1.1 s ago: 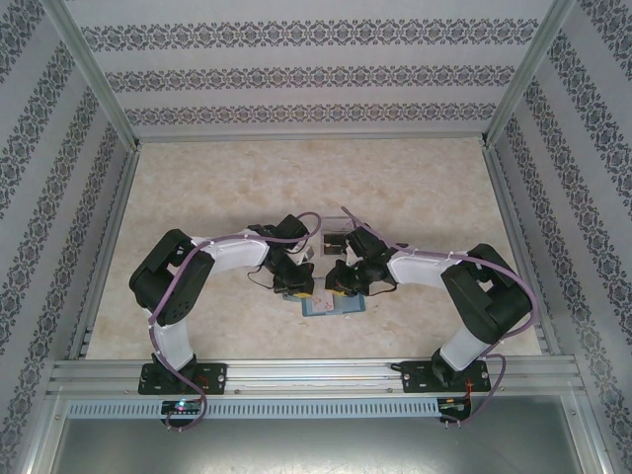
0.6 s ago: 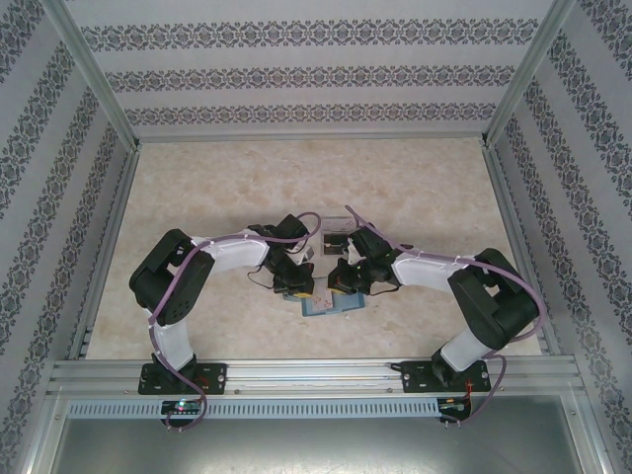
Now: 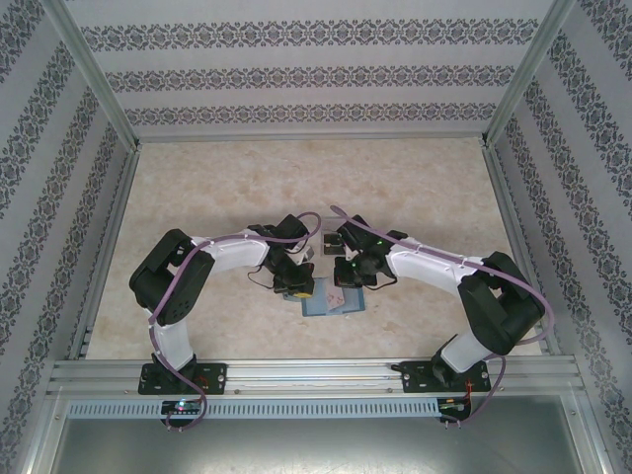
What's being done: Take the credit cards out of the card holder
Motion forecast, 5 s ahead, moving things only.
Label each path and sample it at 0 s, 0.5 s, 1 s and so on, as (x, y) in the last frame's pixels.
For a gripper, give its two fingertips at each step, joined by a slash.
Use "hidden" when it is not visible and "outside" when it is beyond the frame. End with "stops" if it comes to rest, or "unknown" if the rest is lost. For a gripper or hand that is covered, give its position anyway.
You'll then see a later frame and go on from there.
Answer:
pale pink credit card: (335, 295) (336, 295) (336, 295) (337, 296) (337, 292) (344, 277) (345, 257) (340, 239) (341, 229) stops
robot's left gripper: (310, 296)/(310, 296) (310, 296)/(310, 296) (310, 296)/(310, 296) (310, 296)/(311, 296) (310, 295)/(310, 295) (308, 277)/(308, 277) (294, 271)/(295, 271) (288, 273)/(289, 273) (286, 273)/(287, 273) stops
robot's right gripper: (339, 283)/(340, 283) (343, 282)/(343, 282) (339, 281)/(342, 281) (333, 288)/(339, 288) (337, 288)/(338, 288) (347, 269)/(348, 269) (350, 261)/(350, 261) (351, 239)/(351, 238) (350, 225)/(350, 225) (346, 215)/(346, 215) (344, 226)/(344, 225)

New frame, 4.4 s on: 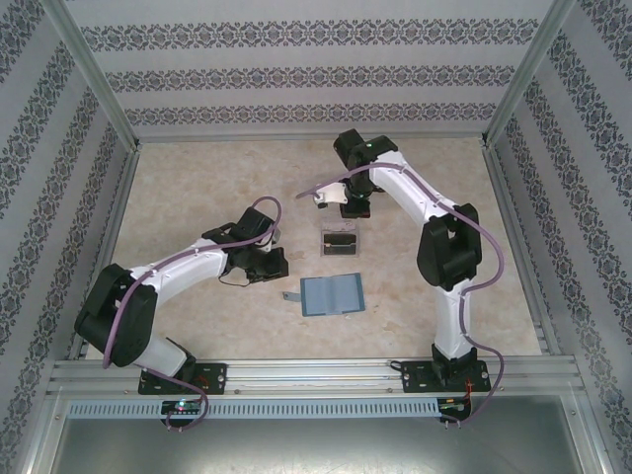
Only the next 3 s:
robot's left gripper: (285, 274)/(286, 274) (284, 274)/(285, 273) (279, 272)/(281, 271) (259, 261)/(287, 254) (221, 244)/(253, 236) (168, 242)/(203, 235) (175, 230)/(209, 226)
robot's right gripper: (347, 216)/(347, 215) (345, 224)/(345, 224) (344, 222)/(344, 215) (357, 232)/(362, 200) (380, 229)/(404, 206) (397, 219)/(430, 214) (408, 218)/(442, 218)

